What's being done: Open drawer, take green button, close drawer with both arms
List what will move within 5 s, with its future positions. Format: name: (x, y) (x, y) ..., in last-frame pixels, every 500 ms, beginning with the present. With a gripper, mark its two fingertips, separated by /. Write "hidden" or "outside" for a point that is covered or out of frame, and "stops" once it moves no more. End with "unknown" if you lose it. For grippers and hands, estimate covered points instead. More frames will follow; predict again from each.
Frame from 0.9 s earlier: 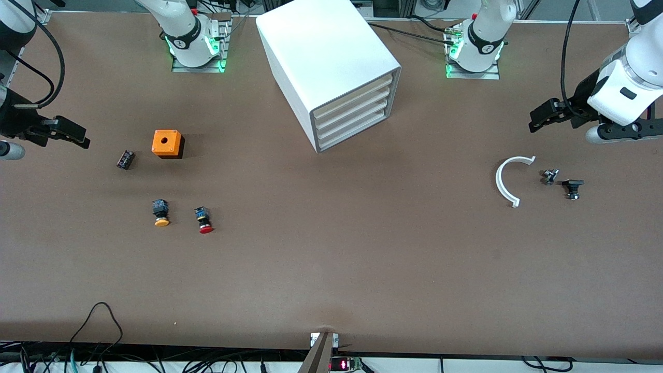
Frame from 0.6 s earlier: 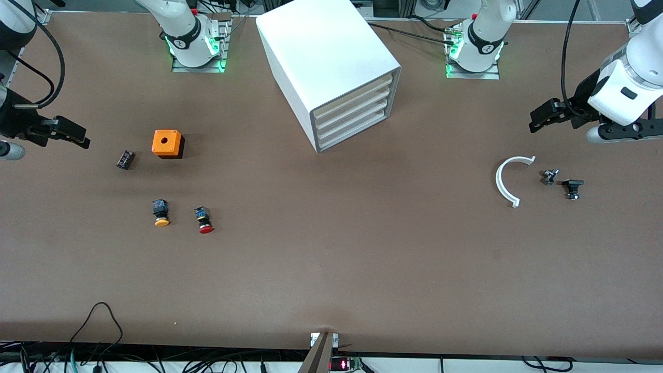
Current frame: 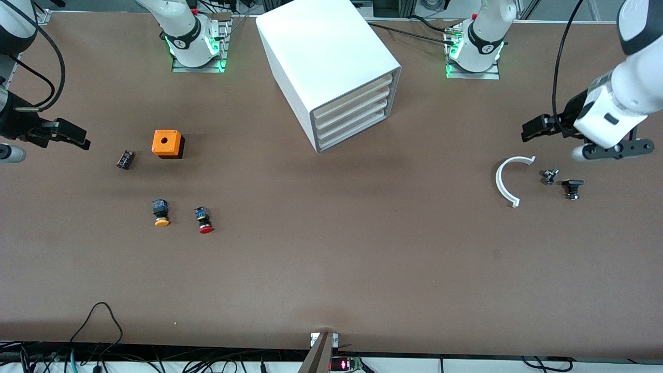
white drawer: (339, 104) (339, 104) (339, 104) (339, 104) (339, 104) (349, 116) (362, 134) stops
robot's left gripper: (524, 138)/(561, 134) (489, 139)/(519, 136) (391, 124)/(411, 125) (356, 111)/(375, 118) (352, 109)/(363, 114) (373, 137)/(379, 140) (385, 156)/(396, 161) (478, 173)/(503, 185) (559, 133)/(599, 142) stops
robot's right gripper: (48, 144)/(87, 146) (50, 145)/(88, 147) (87, 157)/(123, 155) (137, 177)/(172, 171) (145, 183)/(180, 176) (178, 180)/(214, 167) (281, 169)/(310, 146) (325, 177)/(339, 148) (360, 159)/(363, 131) (356, 168)/(355, 142) (356, 167)/(354, 142)

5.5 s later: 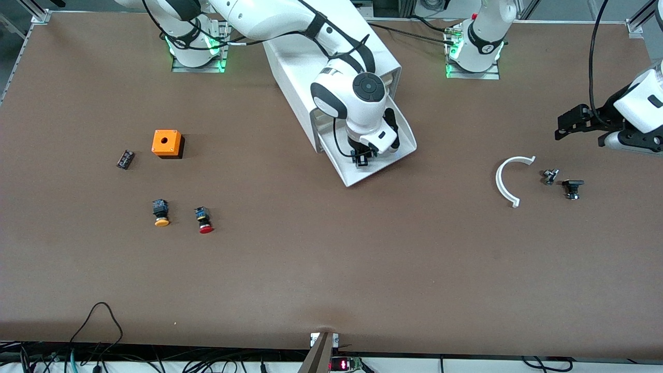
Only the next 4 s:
white drawer: (365, 138) (365, 138) (365, 138) (365, 138) (357, 128) (349, 117) (340, 105) stops
green push button: (364, 152) (343, 173) (323, 194) hidden hidden hidden (236, 214) stops
robot's left gripper: (557, 137)/(597, 143) (558, 139)/(597, 145) (549, 144)/(588, 151) (488, 181)/(519, 182) (400, 188)/(426, 184) (363, 150)/(388, 145) (351, 129)/(376, 125) (434, 183)/(462, 179) (536, 151)/(573, 158)
robot's right gripper: (358, 165)/(356, 149) (357, 169)/(357, 158) (318, 194)/(326, 184) (232, 217)/(244, 213) (227, 211)/(239, 209) (227, 208)/(249, 208) (188, 200)/(220, 203) (121, 184)/(155, 188) (74, 156)/(111, 162)

